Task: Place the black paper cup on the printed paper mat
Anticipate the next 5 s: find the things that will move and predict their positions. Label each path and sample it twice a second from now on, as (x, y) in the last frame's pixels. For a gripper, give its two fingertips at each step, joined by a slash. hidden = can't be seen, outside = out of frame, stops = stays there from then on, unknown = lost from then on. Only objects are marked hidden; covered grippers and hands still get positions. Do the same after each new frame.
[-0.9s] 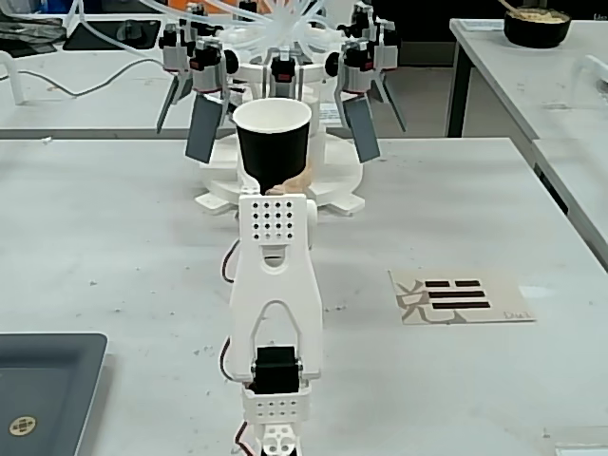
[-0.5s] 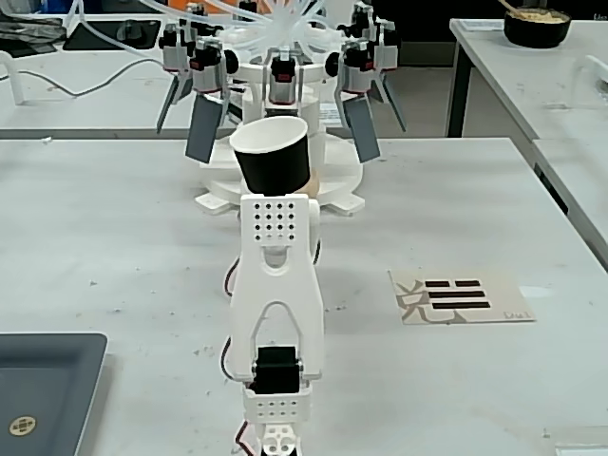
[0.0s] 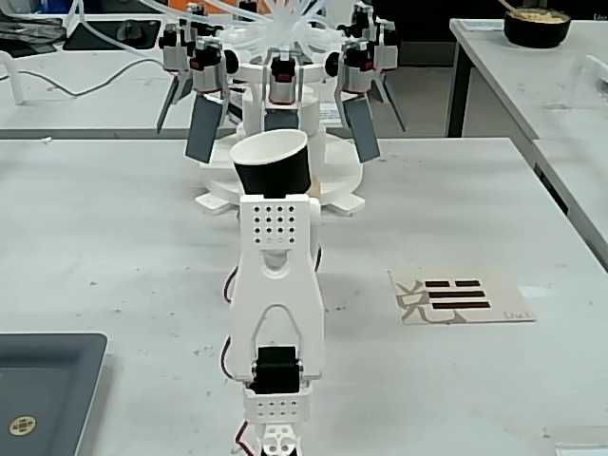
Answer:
black paper cup: (274, 180) (275, 191) (285, 208) (313, 206) (353, 211) (395, 224) (429, 223) (449, 229) (461, 238) (461, 246) (462, 248)
gripper: (286, 197)/(283, 197) (286, 207)/(283, 208) (289, 231)/(287, 231) (321, 235)/(320, 235) (355, 241)/(353, 241) (396, 240)/(394, 240) (430, 238)/(429, 238) (455, 239)/(454, 239) (463, 248)/(462, 248) (462, 258)/(461, 257) (471, 260)/(458, 254)

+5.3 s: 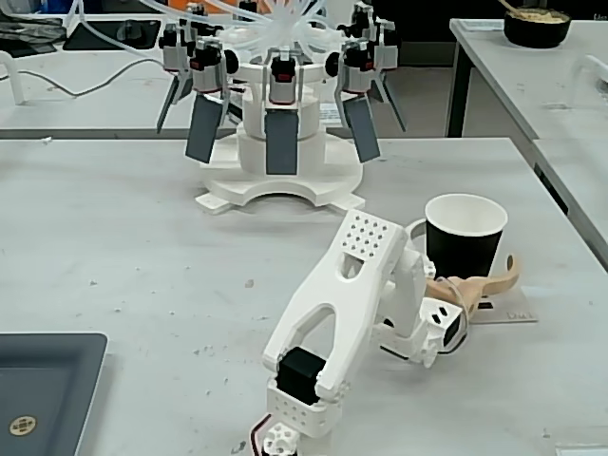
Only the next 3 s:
gripper: (483, 265)/(447, 248) (475, 271)/(425, 245) (481, 276)/(428, 251) (463, 266)/(413, 244) (408, 228)/(380, 221) (329, 204)/(311, 204) (300, 189)/(282, 189)

